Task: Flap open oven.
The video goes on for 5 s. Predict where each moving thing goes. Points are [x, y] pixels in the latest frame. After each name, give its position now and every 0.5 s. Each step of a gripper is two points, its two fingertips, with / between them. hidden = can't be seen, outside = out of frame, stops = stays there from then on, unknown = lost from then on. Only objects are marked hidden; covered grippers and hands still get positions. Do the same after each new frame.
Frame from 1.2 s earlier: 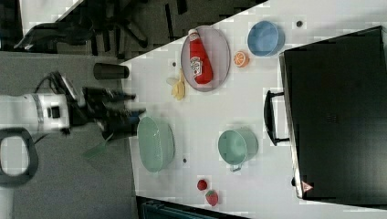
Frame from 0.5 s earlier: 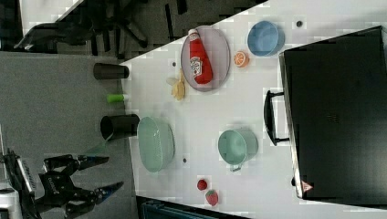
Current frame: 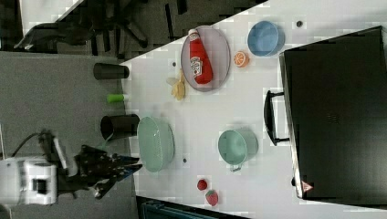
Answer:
oven door with black handle: [286, 119] [286, 119] [286, 119] [286, 119] [286, 119] [286, 119] [282, 118] [273, 116] stops
black two-finger gripper: [140, 159]/[143, 166] [164, 152]/[168, 157] [216, 130]/[216, 133] [257, 118]/[254, 121] [283, 121]/[279, 123] [285, 117]/[282, 119] [279, 114]/[277, 116] [260, 113]/[259, 115] [260, 115]/[259, 117] [260, 117]/[260, 120] [247, 111]/[247, 114]

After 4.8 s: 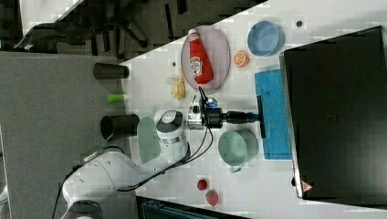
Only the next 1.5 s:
black two-finger gripper: [259, 116]/[259, 119] [228, 104]/[229, 107] [197, 92]/[200, 96] [173, 100]/[176, 105]

